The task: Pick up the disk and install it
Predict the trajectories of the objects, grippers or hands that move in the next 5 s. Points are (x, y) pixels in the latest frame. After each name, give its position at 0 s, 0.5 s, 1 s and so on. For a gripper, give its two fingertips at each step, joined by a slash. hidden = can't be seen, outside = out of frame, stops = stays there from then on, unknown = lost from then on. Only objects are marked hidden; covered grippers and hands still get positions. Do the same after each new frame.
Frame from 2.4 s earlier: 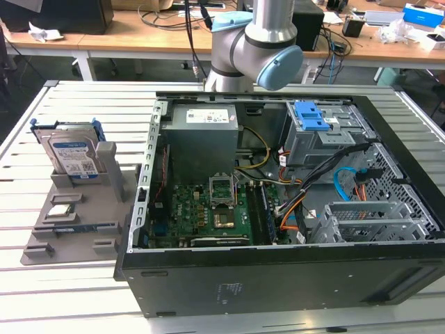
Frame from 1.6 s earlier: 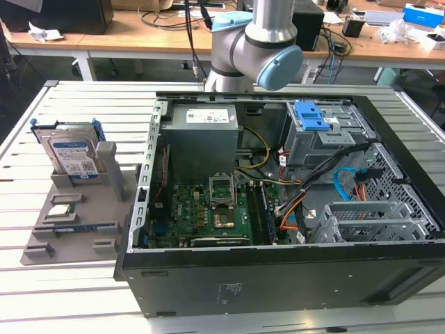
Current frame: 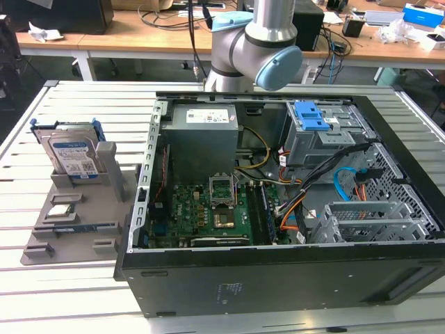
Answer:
gripper: (20, 94)/(12, 108) (45, 110)/(39, 125) (47, 114)/(42, 128) (49, 117)/(44, 132) (51, 120)/(45, 135) (52, 122)/(46, 136) (52, 123)/(47, 138) (53, 124)/(48, 139) (53, 123)/(48, 138) (51, 119)/(45, 134) (52, 119)/(46, 133)

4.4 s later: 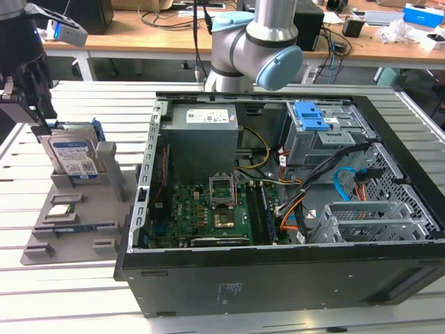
gripper: (51, 120)/(46, 135) (51, 119)/(46, 133) (55, 118)/(50, 132) (58, 119)/(54, 133) (60, 123)/(56, 137) (63, 128)/(58, 142) (68, 132)/(63, 146) (70, 135)/(65, 149) stops

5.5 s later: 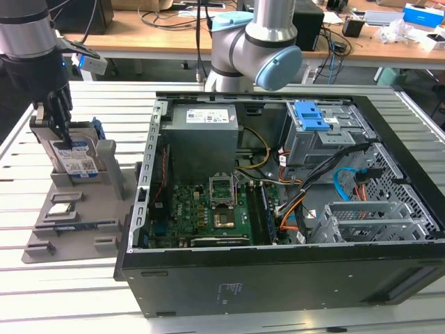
hard disk in blue caddy: (72, 152) (72, 152) (72, 151) (70, 149) (68, 144) (67, 138) (65, 133) (63, 128) (60, 120) (57, 112) (54, 103)
gripper: (69, 138)/(66, 148) (70, 138)/(67, 148) (69, 136)/(66, 146) (68, 134)/(65, 144) (66, 130)/(63, 140) (65, 126)/(62, 136) (64, 118)/(61, 127) (62, 109)/(58, 118) (57, 96)/(53, 105) (53, 87)/(50, 96) (50, 79)/(46, 88)

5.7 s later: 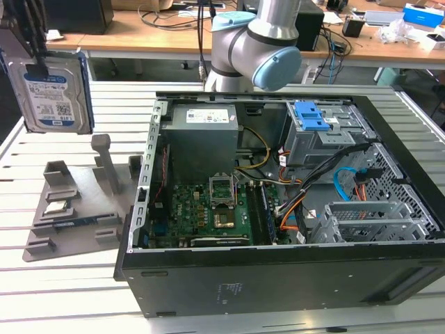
hard disk in blue caddy: (50, 92) (47, 83) (44, 74) (41, 65) (38, 56) (35, 47) (32, 39) (28, 31) (26, 26) (24, 21) (22, 17)
gripper: (45, 67)/(40, 75) (39, 53)/(34, 61) (35, 42)/(29, 51) (31, 32)/(25, 40) (27, 24)/(21, 32) (24, 16)/(17, 23) (18, 2)/(11, 9) outside outside outside outside

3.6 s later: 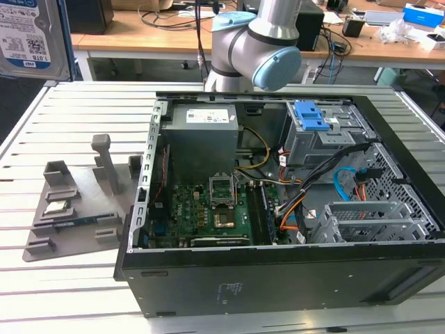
hard disk in blue caddy: (28, 29) (26, 25) (24, 20) (22, 16) (20, 12) (18, 8) (16, 5) (15, 3) (16, 1) (19, 0) (26, 0)

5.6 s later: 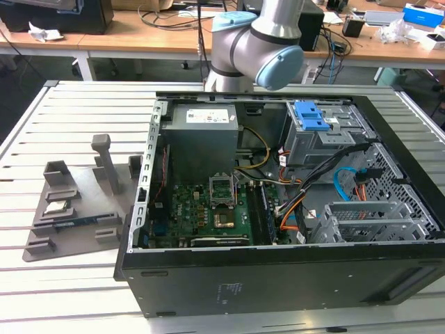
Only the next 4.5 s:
hard disk in blue caddy: (35, 0) (50, 0) (65, 1) (80, 1) (93, 3) (106, 4) (121, 6) (135, 7) (149, 9) (160, 10)

